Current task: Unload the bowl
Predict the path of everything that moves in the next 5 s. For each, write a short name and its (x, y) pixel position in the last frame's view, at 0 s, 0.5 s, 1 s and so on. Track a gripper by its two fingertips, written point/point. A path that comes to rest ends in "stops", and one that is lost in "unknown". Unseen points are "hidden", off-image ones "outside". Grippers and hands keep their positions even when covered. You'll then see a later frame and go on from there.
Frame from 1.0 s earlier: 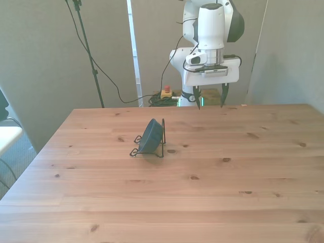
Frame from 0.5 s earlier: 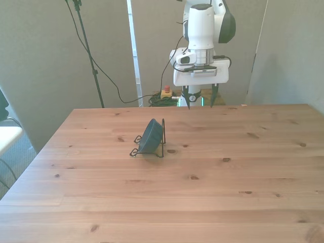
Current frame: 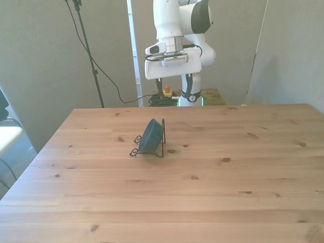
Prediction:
dark blue bowl: (151, 137) (151, 137) (151, 137) (151, 137) (151, 137) (151, 137) (151, 135) (145, 132) (156, 109) (168, 113) (180, 117)
gripper: (165, 102)/(186, 99) (145, 103)/(166, 99) (141, 122)/(161, 114) (149, 129)/(168, 118) (150, 126)/(168, 114) (155, 127)/(168, 119) (157, 125)/(161, 122) (156, 122)/(156, 122) (166, 101)/(166, 101) (195, 105)/(195, 105) (198, 113)/(198, 113)

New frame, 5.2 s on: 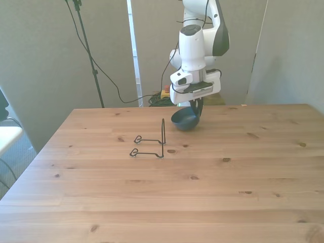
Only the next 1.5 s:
gripper: (197, 116)/(197, 116) (198, 120)/(198, 120) (196, 123)/(199, 123) (188, 122)/(198, 121)

